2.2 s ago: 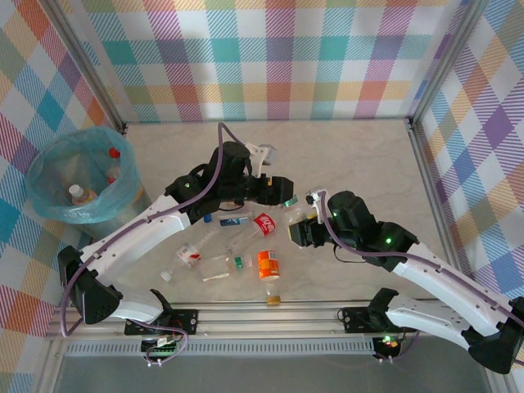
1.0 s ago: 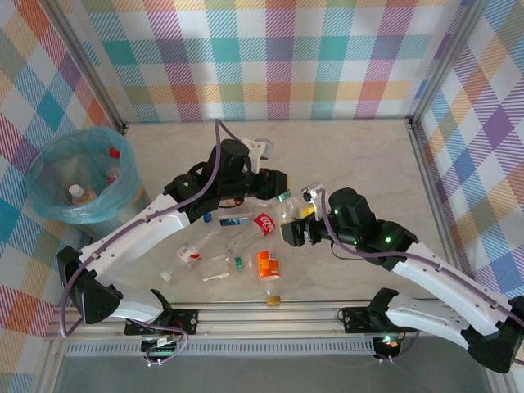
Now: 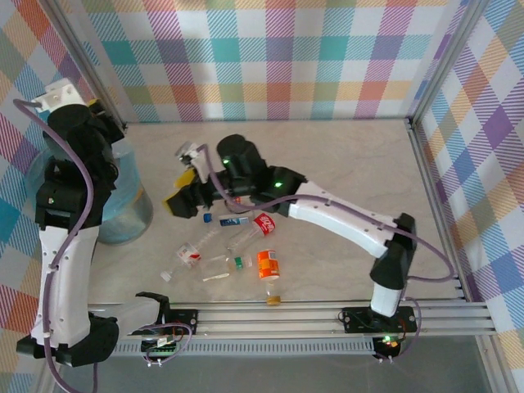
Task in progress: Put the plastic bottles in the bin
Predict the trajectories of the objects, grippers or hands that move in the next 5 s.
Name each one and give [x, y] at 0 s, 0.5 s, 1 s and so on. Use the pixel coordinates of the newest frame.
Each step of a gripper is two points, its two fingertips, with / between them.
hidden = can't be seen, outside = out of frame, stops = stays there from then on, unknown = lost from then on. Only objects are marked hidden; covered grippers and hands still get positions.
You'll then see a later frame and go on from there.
clear bottle with green neck label: [116, 138] hidden hidden hidden hidden hidden [92, 191] stops
orange-label bottle: [269, 272] [269, 272] [269, 272] [269, 272] [269, 272] [269, 272] [269, 272] [269, 272] [271, 271] [274, 261] [277, 244]
robot's left gripper: [75, 111]/[91, 104] [57, 138]/[72, 132] [80, 177]/[92, 172] [77, 184]/[98, 174] [74, 182]/[96, 172] [77, 165]/[101, 153] [173, 166]/[198, 167] [241, 202]/[262, 210] [232, 209]/[254, 214] [227, 210]/[250, 215] [246, 207]/[272, 214]
robot's right gripper: [164, 204]/[175, 186] [140, 229]/[151, 214] [161, 249]/[173, 237] [159, 248]/[171, 236] [159, 248]/[171, 236] [174, 240]/[190, 225] [253, 255]/[273, 242] [269, 275]/[290, 266] [264, 282]/[284, 275] [266, 280]/[281, 274] [268, 252]/[282, 243]

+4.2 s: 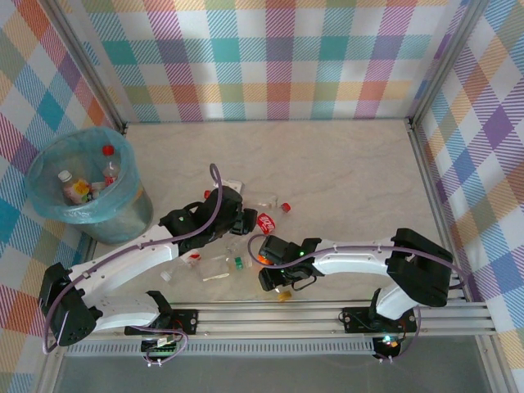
orange-label bottle: [272, 271] [275, 254] [278, 237] [278, 226] [265, 216] [211, 175] [137, 135] [92, 159] [102, 175] hidden hidden
robot's left gripper: [228, 209]/[251, 214] [229, 208]/[257, 214] [257, 208]/[280, 216] [275, 211]/[286, 215] [266, 204]/[275, 206] [193, 163]/[207, 160] [105, 113]/[125, 107] [66, 144]/[84, 135] [95, 183]/[111, 175] [86, 192]/[109, 178] [84, 194]/[109, 178]
robot's right gripper: [266, 283]/[283, 276] [266, 271]/[281, 264] [269, 242]/[282, 231] [268, 240]/[281, 226] [265, 241]/[281, 222] [231, 215]/[249, 193] [173, 210]/[186, 188] [146, 205]/[159, 187] [144, 220]/[157, 207] stops

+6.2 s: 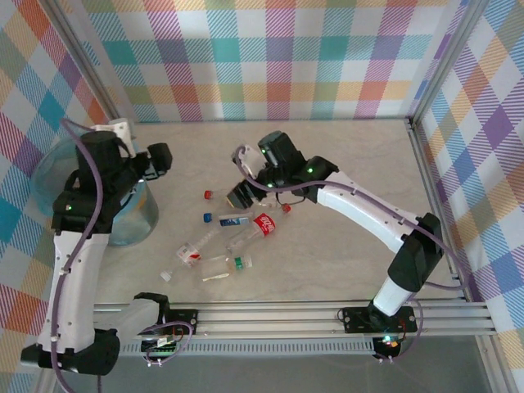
large Coca-Cola bottle: [257, 229] [257, 230] [258, 231] [258, 231] [261, 230] [270, 213] [272, 189] [269, 182] [263, 179] [189, 152] [100, 121]
robot's left gripper: [135, 155]/[163, 149] [200, 172]/[227, 171] [205, 194]/[232, 192] [202, 193]/[229, 191] [202, 187]/[229, 186] [210, 168]/[235, 170] [240, 168]/[257, 174] [248, 170]/[259, 173] [245, 165]/[255, 166] [181, 129]/[199, 127] [74, 114]/[96, 104]
robot's right gripper: [228, 197]/[243, 180] [260, 244]/[260, 217] [261, 243]/[259, 216] [264, 242]/[262, 221] [270, 238]/[268, 221] [276, 226]/[280, 209] [267, 199]/[276, 183] [264, 201]/[272, 185] [263, 205]/[276, 180] [242, 191]/[254, 163] [161, 220]/[164, 189]

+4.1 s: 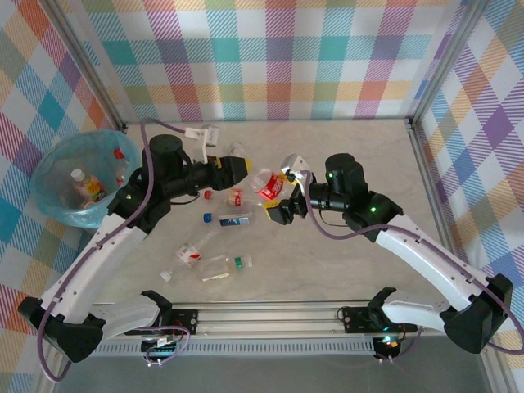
large Coca-Cola bottle: [261, 178] [172, 146] [96, 128] [83, 157] [95, 174] [98, 176] [100, 176] [102, 175] [100, 174] [97, 172] [95, 170]
robot's left gripper: [239, 163]/[250, 163] [156, 119]/[176, 116] [65, 118]/[86, 107] [51, 148]/[68, 136] [76, 169]/[91, 158] [80, 169]/[95, 158] [69, 166]/[95, 146] [59, 141]/[90, 122] [164, 142]/[195, 141] [219, 172]/[246, 172] [225, 185]/[250, 184]
robot's right gripper: [263, 205]/[277, 179] [227, 193]/[237, 164] [151, 223]/[154, 194] [146, 237]/[149, 213] [147, 245]/[151, 223] [144, 245]/[148, 224] [144, 250]/[148, 229] [150, 247]/[156, 224] [214, 217]/[224, 195] [238, 263]/[243, 241] [237, 278]/[237, 259]

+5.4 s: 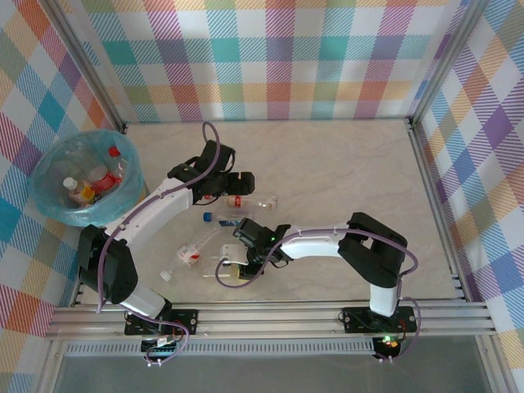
square clear bottle with green band: [225, 266] [246, 220] [253, 212] [259, 204] [261, 195] [245, 177] [211, 154] [119, 126] [93, 166] [97, 187] hidden
robot's left gripper: [224, 185]/[249, 184] [215, 158]/[241, 160] [230, 172]/[249, 178] [237, 182]/[251, 185] [244, 184]/[255, 184] [245, 183]/[255, 183] [185, 136]/[201, 133] [91, 122]/[113, 112] [69, 159]/[92, 148] [90, 196]/[108, 185] [96, 201]/[113, 190]
robot's right gripper: [240, 274]/[240, 262] [259, 238]/[263, 226] [266, 213]/[271, 201] [266, 215]/[271, 202] [267, 218]/[271, 205] [267, 219]/[273, 202] [254, 217]/[263, 187] [184, 211]/[189, 180] [163, 222]/[172, 201] [164, 229]/[174, 210] [165, 231]/[175, 213]

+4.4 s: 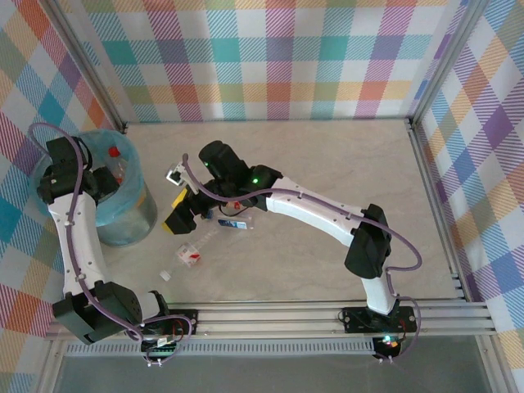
square clear bottle with green band: [97, 187] hidden hidden hidden hidden hidden [82, 179] stops
red-capped bottle with red-orange label: [241, 201] [241, 201] [241, 201] [241, 201] [241, 201] [241, 201] [241, 201] [242, 199] [248, 190] [252, 182] [251, 179]
robot's left gripper: [87, 194]/[105, 183] [96, 202]/[113, 191] [91, 198]/[110, 185] [75, 187]/[97, 171] [79, 180]/[102, 165] [151, 162]/[176, 159] [189, 175]/[212, 174] [189, 176]/[212, 174] [189, 175]/[212, 172] [185, 168]/[208, 162] [208, 157]/[220, 153]
robot's right gripper: [164, 228]/[173, 208] [165, 231]/[175, 212] [165, 231]/[176, 213] [166, 234]/[176, 216] [176, 233]/[188, 214] [237, 195]/[252, 174] [257, 213]/[265, 189] [262, 217]/[266, 197] [268, 212]/[272, 198] [273, 201]/[281, 187] [270, 210]/[276, 194]

